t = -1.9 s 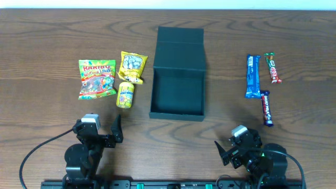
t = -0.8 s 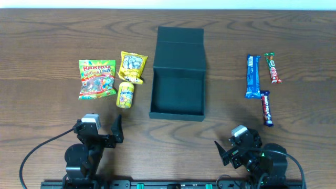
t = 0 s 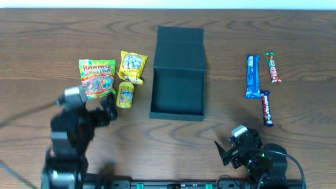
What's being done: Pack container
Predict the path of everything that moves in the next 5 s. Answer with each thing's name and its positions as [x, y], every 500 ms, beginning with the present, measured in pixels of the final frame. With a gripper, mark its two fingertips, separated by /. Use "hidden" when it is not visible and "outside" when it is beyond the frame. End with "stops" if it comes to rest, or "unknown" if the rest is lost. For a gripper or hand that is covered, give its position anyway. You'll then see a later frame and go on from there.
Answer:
green Haribo candy bag: [97, 79] [97, 79] [97, 79] [96, 78] [126, 61] [164, 77] [172, 85] [172, 88] [172, 91] stops
robot's left gripper: [87, 99]/[112, 94] [76, 75]/[102, 73] [83, 85]/[106, 84] [96, 83]/[96, 83] [103, 63]/[103, 63] [170, 88]/[170, 88] [166, 82]/[178, 83] [176, 88]/[177, 88] [170, 74]/[170, 74] [123, 76]/[124, 76] [128, 78]/[129, 78]
robot's right gripper: [216, 142]/[239, 128] [216, 142]/[239, 128] [216, 142]/[239, 128] [216, 142]/[239, 128] [216, 142]/[239, 128] [216, 142]/[239, 128] [216, 142]/[239, 128] [216, 142]/[239, 128] [216, 142]/[239, 128] [204, 144]/[221, 119] [218, 107]/[239, 95]

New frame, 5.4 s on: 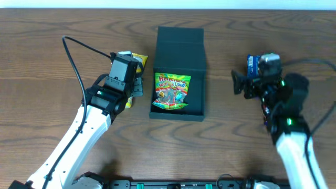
blue wrapped snack bar: [253, 76] [253, 76] [252, 73] [235, 67] [199, 87] [193, 96] stops
robot's left gripper: [131, 79]/[131, 79] [131, 79]/[132, 79] [131, 79]/[132, 79] [132, 77]/[132, 76] [132, 77]/[132, 76] [132, 77]/[132, 77] [131, 78]/[132, 78] [131, 78]/[132, 78] [127, 77]/[128, 77] [121, 62]/[145, 64] [126, 67]/[138, 68]
robot's right gripper: [233, 71]/[259, 66] [239, 67]/[263, 67] [245, 77]/[253, 77] [235, 56]/[244, 56] [185, 91]/[193, 91] [181, 90]/[206, 90] [197, 106]/[197, 106] [195, 112]/[195, 112] [229, 78]/[229, 78] [252, 81]/[274, 89] [252, 79]/[275, 88]

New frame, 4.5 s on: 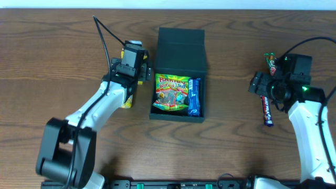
yellow candy bag: [132, 67] [132, 68] [131, 68] [133, 70] [133, 70] [132, 69] [132, 62] [151, 66] [165, 79] [167, 89] [166, 88]
robot's left gripper: [121, 62]/[145, 64] [126, 67]/[138, 68] [132, 68]/[132, 68] [128, 44]/[129, 44] [119, 57]/[136, 59] [127, 70]/[137, 73] [131, 67]/[131, 67] [154, 67]/[155, 67] [156, 82]/[173, 79] [140, 68]/[157, 65] [95, 63]/[114, 55]
robot's right gripper: [252, 81]/[274, 89] [252, 79]/[275, 88] [252, 79]/[276, 88] [251, 79]/[275, 88] [249, 80]/[273, 89] [249, 80]/[273, 89] [249, 79]/[273, 88] [249, 79]/[273, 88] [248, 81]/[273, 90] [239, 82]/[239, 82] [178, 86]/[178, 86]

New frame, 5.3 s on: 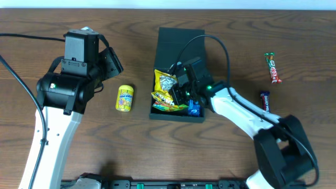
yellow Mentos bottle: [124, 98] [124, 98] [124, 98] [124, 98] [124, 98] [124, 98] [124, 98] [122, 98] [173, 83] [183, 93] [183, 97]
robot's left gripper: [97, 64]/[116, 57] [97, 65]/[117, 58] [97, 66]/[117, 59] [96, 69]/[116, 63] [100, 89]/[121, 83] [99, 87]/[126, 85] [111, 100]/[132, 103] [115, 101]/[127, 103] [164, 78]/[179, 80] [174, 90]/[197, 92] [147, 72]/[174, 72]
robot's right gripper: [169, 93]/[169, 93] [169, 89]/[169, 89] [158, 107]/[158, 107] [162, 87]/[162, 87] [258, 77]/[262, 78] [257, 81]/[281, 89] [256, 82]/[280, 90] [256, 82]/[280, 90] [257, 81]/[280, 91] [256, 82]/[280, 92] [258, 89]/[281, 97]

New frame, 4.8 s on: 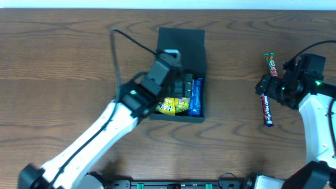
purple Dairy Milk bar: [267, 108] [267, 108] [263, 107] [255, 100] [218, 98] [198, 99] stops
red and green KitKat bar: [272, 68] [272, 68] [272, 68] [272, 68] [272, 68] [272, 68] [272, 68] [272, 68] [273, 68] [270, 71] [230, 59]
robot's left gripper: [167, 78]/[193, 81] [137, 75]/[164, 75] [137, 75]/[164, 75] [137, 75]/[164, 75] [136, 74]/[163, 75] [134, 75]/[161, 76] [133, 77]/[161, 78] [133, 77]/[161, 78] [133, 77]/[161, 78] [133, 76]/[161, 77] [131, 73]/[159, 74]
robot's right gripper: [258, 86]/[281, 96] [256, 97]/[277, 104] [256, 95]/[268, 100] [256, 99]/[260, 100] [199, 83]/[203, 83] [191, 83]/[205, 84] [219, 72]/[238, 74] [264, 71]/[282, 76] [264, 75]/[277, 78] [267, 77]/[269, 78] [230, 69]/[232, 69]

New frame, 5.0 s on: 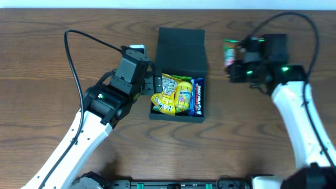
yellow candy bag: [166, 92] [166, 92] [166, 92] [166, 92] [166, 93] [165, 93] [164, 90] [162, 87] [161, 87] stops
red and green KitKat bar: [230, 59] [180, 77] [177, 77] [177, 76] [177, 76] [176, 77] [175, 74] [175, 71] [175, 72] hidden hidden
dark box with hinged lid: [179, 75] [179, 75] [179, 75] [179, 75] [179, 75] [178, 75] [178, 67] [179, 62] [177, 78] [174, 90] [174, 90]
robot's left gripper: [131, 73]/[159, 74] [124, 71]/[153, 72] [113, 71]/[145, 72] [114, 70]/[145, 70] [125, 55]/[126, 55] [147, 58]/[147, 57] [156, 56]/[156, 56] [160, 40]/[160, 40] [158, 41]/[158, 41] [154, 58]/[154, 58] [137, 61]/[138, 61]
robot's right gripper: [230, 69]/[232, 69] [189, 87]/[190, 86] [189, 79]/[189, 74] [190, 56]/[207, 30] [227, 62]/[227, 62] [205, 72]/[205, 72] [198, 63]/[198, 63] [200, 49]/[200, 49] [202, 57]/[202, 57] [212, 74]/[212, 74] [213, 88]/[213, 88]

